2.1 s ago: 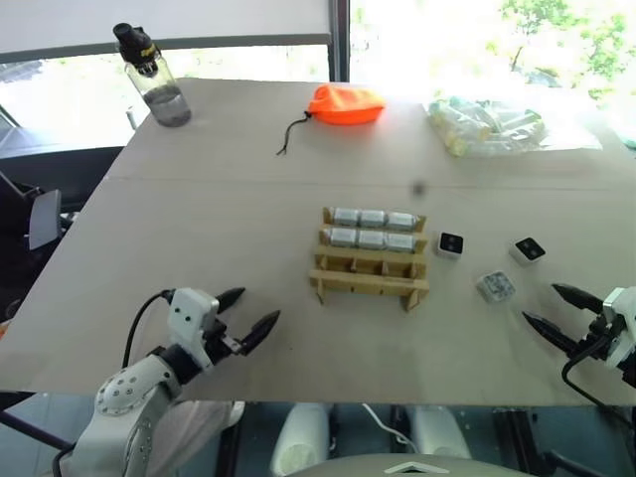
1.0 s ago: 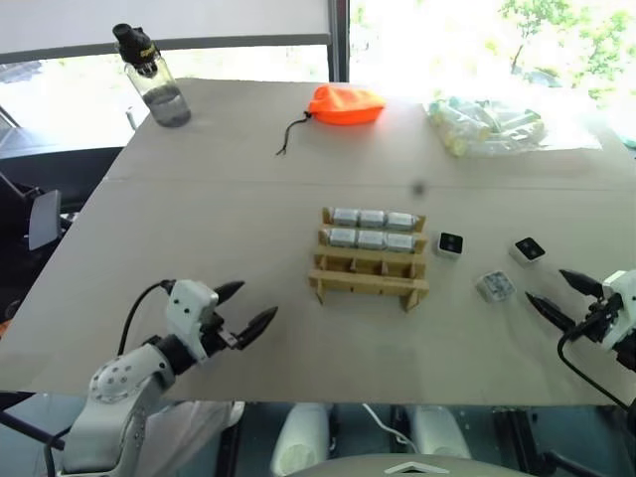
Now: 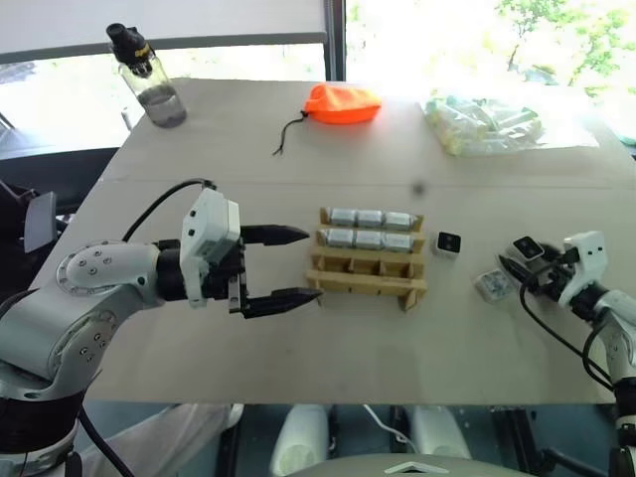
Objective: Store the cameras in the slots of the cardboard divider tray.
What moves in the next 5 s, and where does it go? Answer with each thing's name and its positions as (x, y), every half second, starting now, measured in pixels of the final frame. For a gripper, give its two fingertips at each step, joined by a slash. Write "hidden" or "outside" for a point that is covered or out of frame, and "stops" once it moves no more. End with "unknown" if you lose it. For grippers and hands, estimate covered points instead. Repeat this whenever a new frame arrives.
black and silver cube camera: (527, 251) (506, 246) (419, 228) (383, 240) (362, 247) (356, 247) (345, 246) (335, 251) (334, 256) (337, 258) (338, 261)
left gripper: (310, 236)/(324, 292) (313, 236)/(326, 289) (333, 220)/(350, 262) (350, 221)/(362, 260) (357, 230)/(366, 258) (362, 238)/(368, 252) (352, 238)/(358, 254) (341, 240)/(349, 261) (339, 245)/(350, 263) (342, 247)/(353, 265) (340, 246)/(342, 272)
right gripper: (535, 243)/(498, 255) (511, 237)/(489, 250) (414, 208)/(408, 243) (370, 218)/(372, 252) (350, 227)/(353, 262) (351, 225)/(352, 265) (388, 227)/(376, 279) (472, 280)/(452, 326) (492, 312)/(475, 358) (496, 303)/(478, 351) (499, 301)/(478, 348)

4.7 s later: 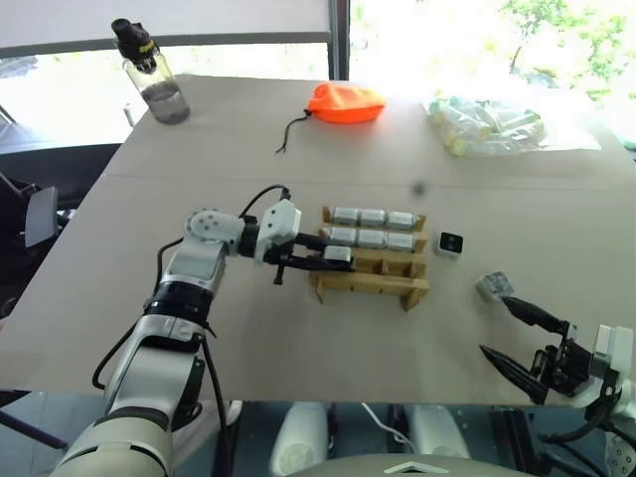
gray wrapped cube camera: (495, 287) (495, 287) (494, 287) (492, 286) (491, 287) (455, 250) (405, 244) (385, 255) (383, 253) (382, 249) (378, 243)
left gripper: (343, 247)/(354, 265) (339, 244)/(335, 276) (326, 243)/(322, 286) (312, 246)/(311, 295) (308, 246)/(311, 295) (346, 229)/(351, 271) (373, 225)/(377, 263) (382, 235)/(382, 264) (388, 241)/(385, 261) (386, 235)/(385, 254) (379, 230)/(380, 248)
right gripper: (500, 297)/(479, 344) (499, 303)/(477, 351) (508, 286)/(476, 315) (509, 276)/(473, 291) (498, 274)/(470, 289) (457, 232)/(440, 261) (400, 226)/(396, 260) (376, 240)/(377, 271) (374, 234)/(375, 271) (406, 245)/(395, 292) (465, 291)/(440, 339)

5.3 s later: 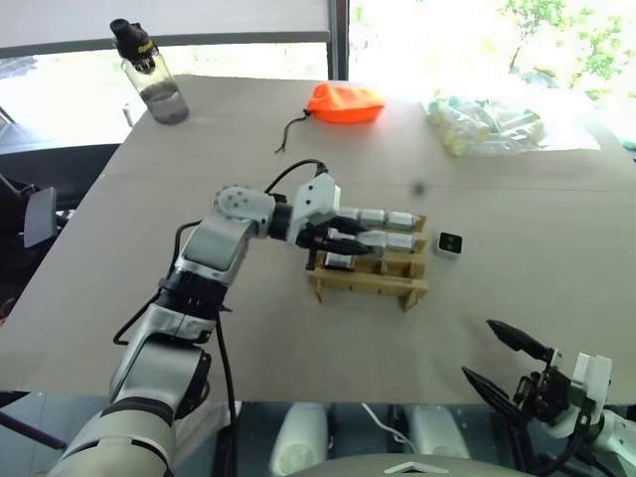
gray wrapped cube camera: (372, 245) (371, 250) (371, 254) (370, 257) (369, 261) (369, 262) (371, 262) (372, 261) (372, 261) (366, 261) (365, 261)
left gripper: (374, 233)/(375, 249) (374, 237)/(374, 254) (374, 241)/(374, 258) (371, 244)/(372, 262) (366, 247)/(370, 266) (361, 246)/(366, 269) (351, 236)/(356, 272) (342, 226)/(347, 275) (323, 220)/(336, 268) (311, 220)/(328, 268) (308, 216)/(324, 265)
right gripper: (486, 320)/(461, 367) (483, 326)/(458, 373) (480, 328)/(455, 374) (482, 326)/(456, 373) (486, 322)/(458, 369) (489, 310)/(461, 353) (492, 284)/(460, 319) (495, 259)/(459, 285) (476, 245)/(439, 262) (456, 245)/(421, 253) (452, 243)/(425, 249)

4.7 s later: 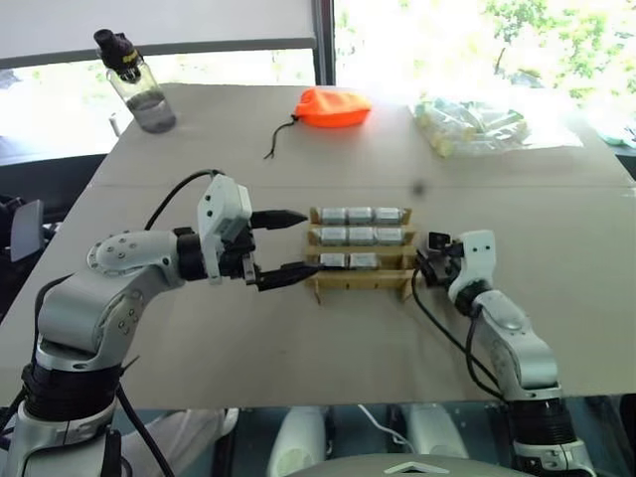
black and silver cube camera: (438, 244) (445, 245) (433, 249) (421, 253) (410, 255) (408, 253) (405, 250) (401, 254) stops
left gripper: (308, 218)/(325, 266) (308, 216)/(324, 263) (342, 222)/(355, 265) (377, 228)/(386, 267) (405, 238)/(410, 268) (406, 239)/(412, 264) (406, 240)/(413, 260) (401, 242)/(408, 264) (400, 240)/(403, 272) (378, 230)/(384, 270) (310, 222)/(329, 262)
right gripper: (449, 243)/(416, 249) (454, 243)/(430, 249) (436, 244)/(421, 258) (418, 244)/(413, 266) (402, 244)/(404, 272) (433, 256)/(423, 290) (463, 268)/(441, 307) (477, 285)/(451, 324) (481, 285)/(455, 325) (485, 286)/(459, 327) (491, 287)/(467, 328)

